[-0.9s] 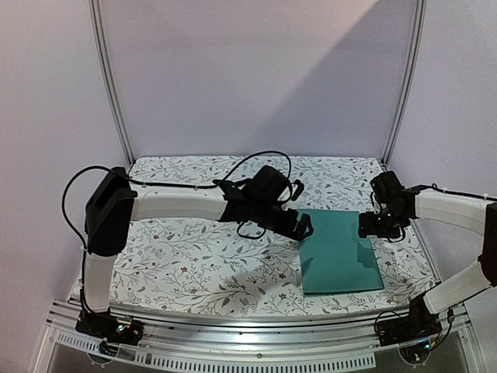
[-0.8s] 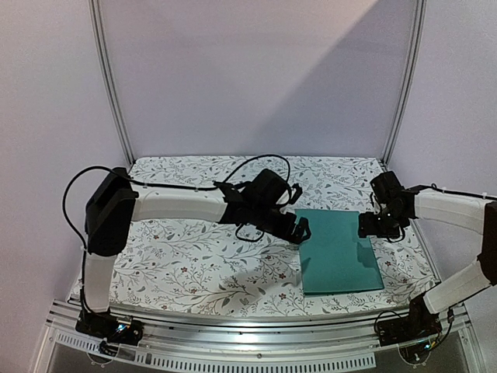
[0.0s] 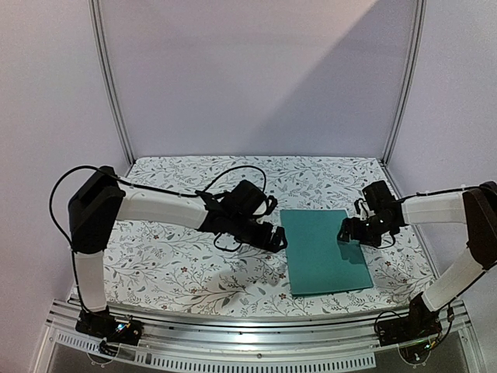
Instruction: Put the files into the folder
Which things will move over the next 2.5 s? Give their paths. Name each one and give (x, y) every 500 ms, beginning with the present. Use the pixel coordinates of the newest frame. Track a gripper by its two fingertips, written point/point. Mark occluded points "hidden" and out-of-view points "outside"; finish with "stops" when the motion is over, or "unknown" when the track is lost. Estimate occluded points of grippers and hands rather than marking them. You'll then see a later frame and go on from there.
teal folder: (323, 250) (274, 255) (254, 256) stops
robot's left gripper: (260, 239)/(286, 245) (216, 238)/(244, 243) (202, 210)/(232, 217) (182, 158)/(212, 161) (170, 165)/(197, 163) (160, 154)/(188, 151)
robot's right gripper: (337, 238)/(358, 242) (294, 247)/(316, 250) (315, 214)/(341, 211) (333, 188)/(364, 183) stops

